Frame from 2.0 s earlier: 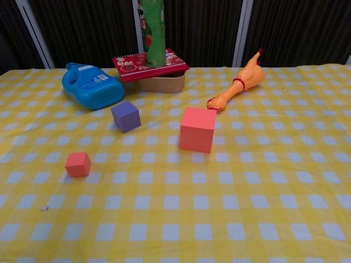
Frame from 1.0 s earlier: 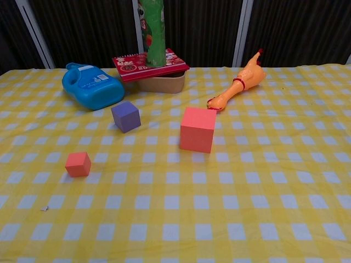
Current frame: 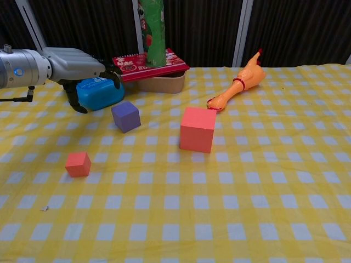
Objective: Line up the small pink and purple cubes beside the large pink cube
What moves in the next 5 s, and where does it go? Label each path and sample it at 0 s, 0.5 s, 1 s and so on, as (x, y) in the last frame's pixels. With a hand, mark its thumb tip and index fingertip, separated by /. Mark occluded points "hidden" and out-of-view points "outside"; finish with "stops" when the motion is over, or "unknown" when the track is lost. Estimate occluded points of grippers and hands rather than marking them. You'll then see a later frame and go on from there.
purple cube: (126, 117) (126, 117) (126, 117) (133, 110) (143, 114) (164, 124) (168, 125) (170, 127) stops
robot hand: (86, 112)/(118, 88) (104, 117)/(131, 97) (112, 117)/(130, 103) (120, 111)/(133, 95) (131, 116)/(139, 99) (153, 125)/(160, 108) (158, 127)/(164, 110) (160, 128)/(166, 111) (162, 129)/(168, 110) (155, 128)/(164, 105) (113, 130)/(124, 107)

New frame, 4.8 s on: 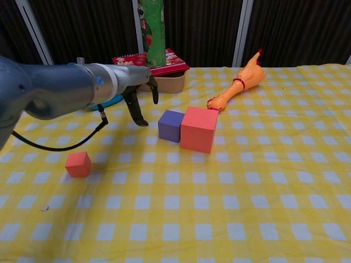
small pink cube: (78, 164) (78, 164) (78, 164) (78, 164) (80, 162) (93, 135) (118, 115) (142, 111) (149, 117) (155, 121) (157, 122)
robot hand: (147, 124)/(156, 103) (63, 138)/(77, 114) (66, 155)/(77, 134) (68, 169)/(78, 151) (72, 168)/(80, 150) (86, 140)/(93, 123) (111, 119)/(119, 104) (136, 114)/(144, 101) (144, 120)/(151, 107) (149, 123)/(157, 111) (148, 125)/(159, 109)

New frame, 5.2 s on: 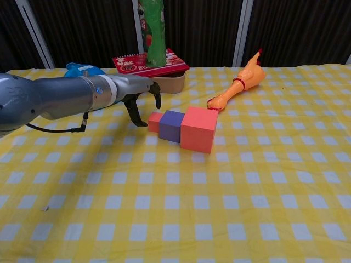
robot hand: (146, 125)/(159, 108) (126, 122)/(140, 107) (126, 129)/(140, 115) (136, 133)/(150, 119) (140, 134)/(154, 119) (143, 126)/(157, 111) (151, 129)/(166, 110) (149, 135)/(164, 116) (148, 128)/(163, 107) (129, 131)/(143, 117) (137, 139)/(151, 121)

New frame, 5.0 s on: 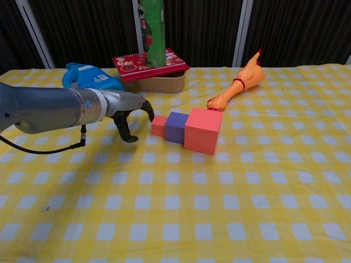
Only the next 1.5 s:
robot hand: (137, 139)/(151, 121) (138, 142)/(153, 123) (121, 137)/(139, 108) (97, 129)/(119, 84)

